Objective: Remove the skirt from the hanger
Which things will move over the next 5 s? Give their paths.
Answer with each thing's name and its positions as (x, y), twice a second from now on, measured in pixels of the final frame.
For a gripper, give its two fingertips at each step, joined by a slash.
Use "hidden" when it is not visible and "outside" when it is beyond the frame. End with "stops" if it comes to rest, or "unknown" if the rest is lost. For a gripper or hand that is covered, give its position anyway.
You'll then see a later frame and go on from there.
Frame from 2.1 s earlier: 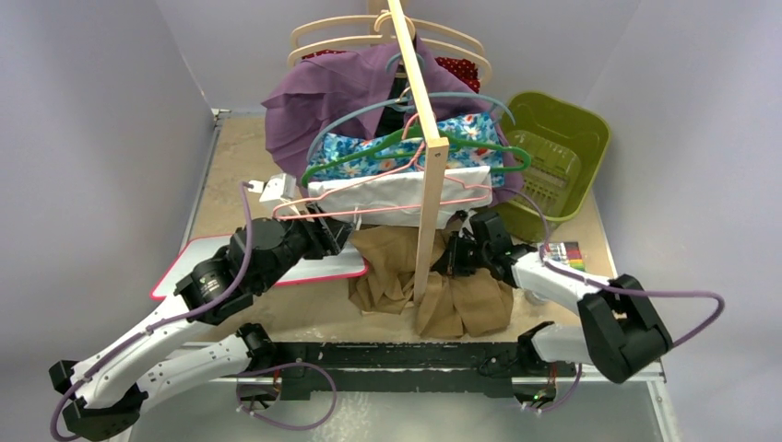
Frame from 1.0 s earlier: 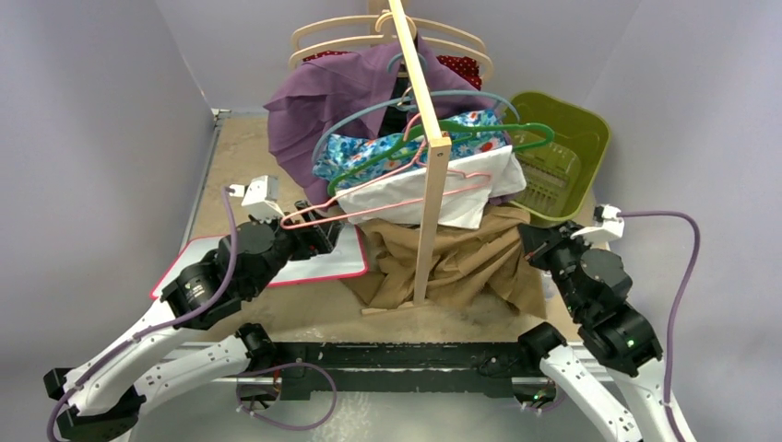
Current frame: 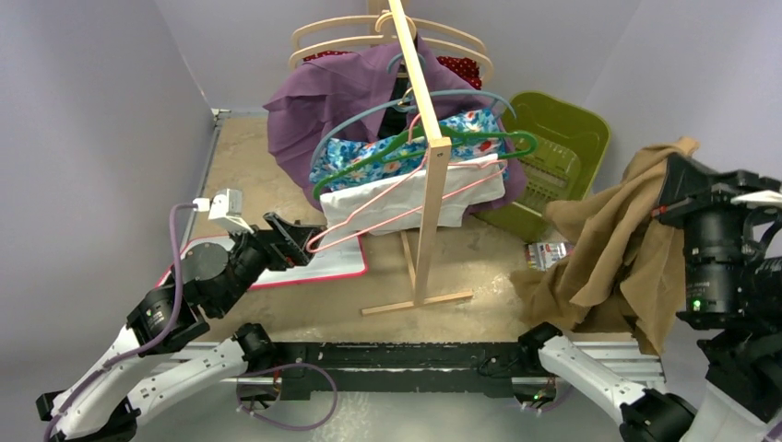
brown skirt: (611, 250) (579, 188) (550, 159) stops
white skirt: (412, 199) (404, 199) (402, 196) (403, 196) (404, 197) (404, 198) (405, 198) (406, 199) (405, 199) (403, 199) (395, 203)
robot's left gripper: (294, 228)/(325, 226) (280, 233)/(312, 233) (277, 235)/(310, 233) (279, 226)/(312, 222) (280, 223)/(313, 219) (282, 226)/(314, 223) (277, 229)/(308, 225) (290, 242)/(321, 237) (296, 242)/(328, 237) stops
robot's right gripper: (675, 147)/(676, 147) (644, 30)/(644, 30) (623, 9)/(623, 10) outside (544, 137)/(544, 137) (536, 161)/(545, 165) (538, 153)/(574, 161) (499, 199)/(520, 203) (528, 142)/(555, 129) (461, 131)/(478, 106) (443, 138)/(453, 114)

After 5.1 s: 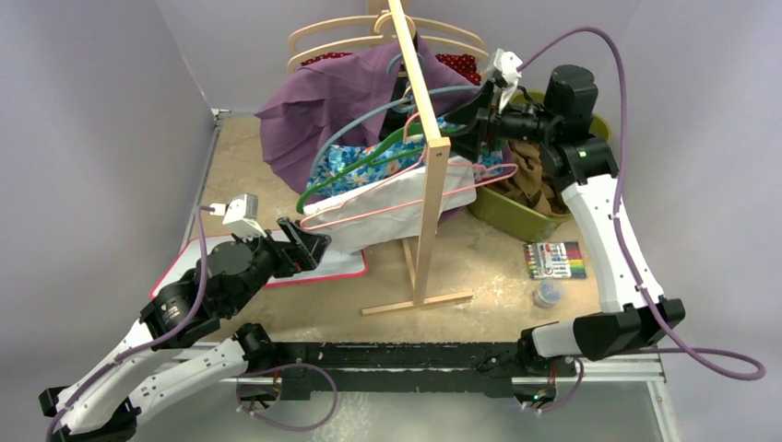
white skirt: (392, 204) (394, 203) (396, 201) (404, 200) (408, 203) (406, 202) stops
green hanger: (407, 160) (409, 159) (412, 158) (422, 160) (428, 161) (422, 158) (415, 155) stops
pink wire hanger: (412, 188) (412, 187) (421, 189) (427, 203) (430, 211) (431, 213) (431, 216) (432, 217) (424, 212) stops
robot's right gripper: (435, 140)/(442, 118) (422, 146)/(424, 129) (424, 145)/(424, 145) (436, 146)/(436, 146) (449, 150)/(449, 150) (425, 143)/(425, 142) (435, 149)/(449, 125) (432, 138)/(446, 111) (413, 143)/(419, 118) (434, 152)/(454, 113) (428, 179)/(438, 142)

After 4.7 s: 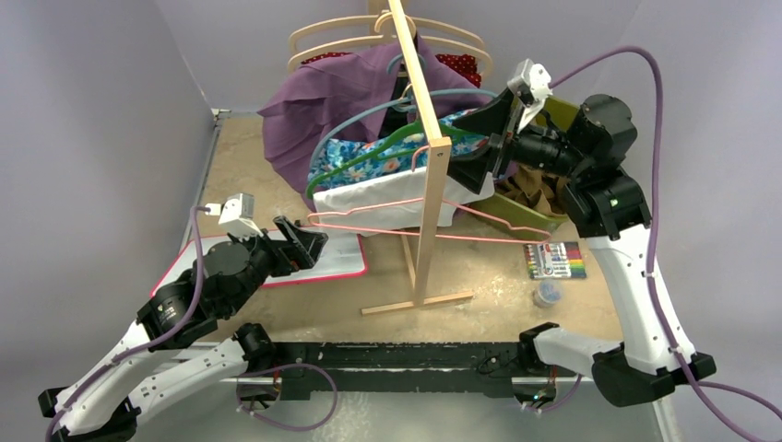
white skirt: (403, 198) (403, 199) (401, 200) (400, 200) (397, 200) (380, 204) (386, 208) (392, 212) (397, 216) (410, 212) (429, 236)
green hanger: (414, 155) (414, 155) (410, 156) (408, 157) (405, 158) (395, 161) (402, 162) (409, 166) (415, 171) (427, 177) (442, 205)
robot's left gripper: (292, 240)/(326, 235) (295, 239)/(328, 233) (296, 238)/(329, 233) (296, 239)/(330, 234) (292, 240)/(326, 235) (289, 242)/(322, 237) (287, 243)/(321, 238) (288, 243)/(321, 238) (290, 242)/(324, 237) (290, 242)/(323, 237) (296, 246)/(325, 254)
robot's right gripper: (434, 160)/(452, 122) (418, 197)/(419, 156) (411, 200)/(413, 158) (421, 151)/(448, 117) (404, 140)/(424, 109) (392, 159)/(393, 142) (409, 150)/(409, 148) (411, 150)/(411, 149) (424, 154)/(424, 154) (429, 157)/(429, 156) (436, 188)/(436, 188)

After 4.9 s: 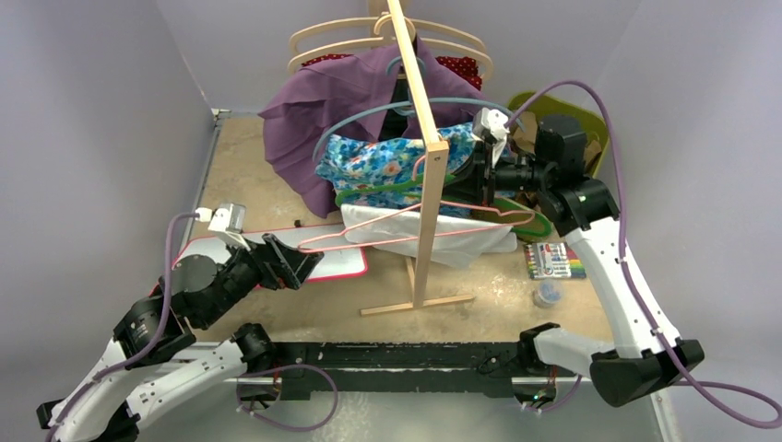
white skirt: (429, 236) (432, 237) (433, 239) (429, 244) (426, 249) (423, 254) (419, 251) (415, 244) (411, 238) stops
green hanger: (442, 205) (444, 204) (444, 205) (441, 213) (440, 219) (437, 224) (433, 223) (429, 214) (425, 208) (420, 204) (419, 203)
pink wire hanger: (418, 219) (409, 215) (401, 207) (418, 204) (428, 203) (428, 203) (425, 203) (419, 202) (420, 202) (422, 205) (426, 215)
robot's left gripper: (291, 246)/(322, 251) (304, 225)/(329, 249) (282, 246)/(318, 255) (278, 245)/(316, 241) (295, 219)/(334, 212) (284, 192)/(307, 175) (283, 140)/(298, 141) (339, 131)/(348, 143) (340, 136)/(354, 157) (381, 153)/(388, 169) (415, 180)/(420, 192)
robot's right gripper: (436, 187)/(436, 186) (433, 192)/(434, 192) (435, 190)/(435, 190) (436, 194)/(436, 194) (437, 209)/(437, 208) (437, 211)/(438, 211) (424, 212)/(424, 211) (420, 200)/(420, 199) (418, 192)/(418, 191) stops

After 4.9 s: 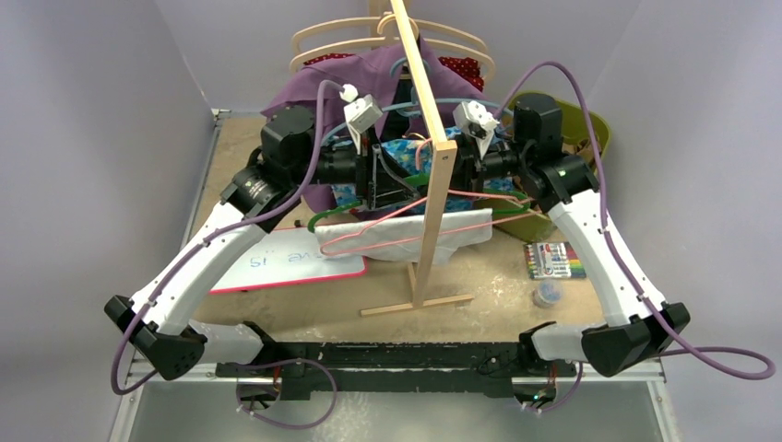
white skirt: (406, 234) (408, 242) (406, 237) (407, 234) (408, 231) (411, 230) (413, 230) (424, 231) (440, 231) (455, 234) (499, 217)
robot's left gripper: (414, 178)/(419, 193) (421, 186)/(421, 188) (416, 182)/(417, 183) (417, 174)/(418, 175) (416, 170)/(417, 171) (416, 170)/(417, 171) (419, 169)/(420, 170) (415, 168)/(416, 169) (414, 171)/(415, 172) (413, 172)/(414, 173) (405, 163)/(406, 164)
robot's right gripper: (417, 191)/(417, 190) (421, 195)/(421, 194) (441, 194)/(460, 160) (518, 168)/(563, 165) (500, 181)/(536, 180) (480, 200)/(499, 197) (474, 202)/(482, 198) (499, 205)/(499, 205) (503, 223)/(503, 223) (526, 229)/(526, 229) (573, 228)/(573, 228)

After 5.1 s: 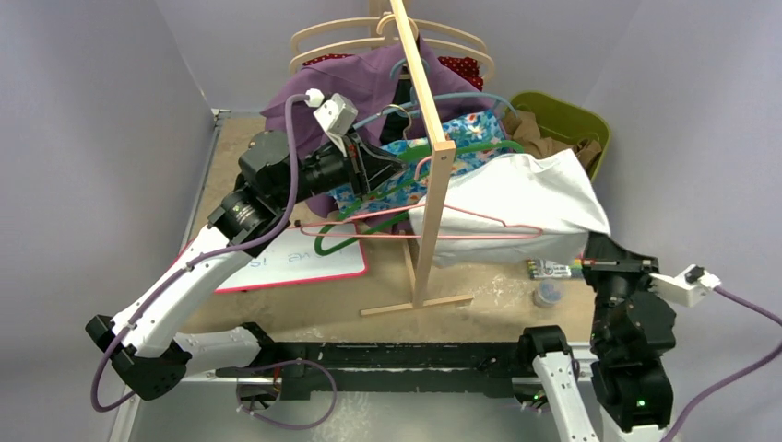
white skirt: (513, 210) (556, 209) (652, 232) (595, 182) (544, 143) (540, 151) stops
robot's left gripper: (404, 159)/(405, 160) (401, 155)/(402, 156) (400, 154)/(401, 156) (402, 157)/(403, 158) (402, 159)/(403, 160) (403, 159)/(404, 160) (404, 166)/(405, 167) (408, 176)/(409, 177) (423, 163)/(424, 164) (435, 152)/(436, 154) (439, 156)/(440, 158)
robot's right gripper: (597, 227)/(597, 227) (654, 190)/(654, 190) (699, 131)/(699, 131) (609, 34)/(610, 35) (553, 140)/(554, 140) (523, 171)/(537, 177) (539, 139)/(579, 149) (500, 161)/(536, 140) (502, 164)/(539, 141) (501, 167)/(537, 146) (499, 171)/(535, 150)

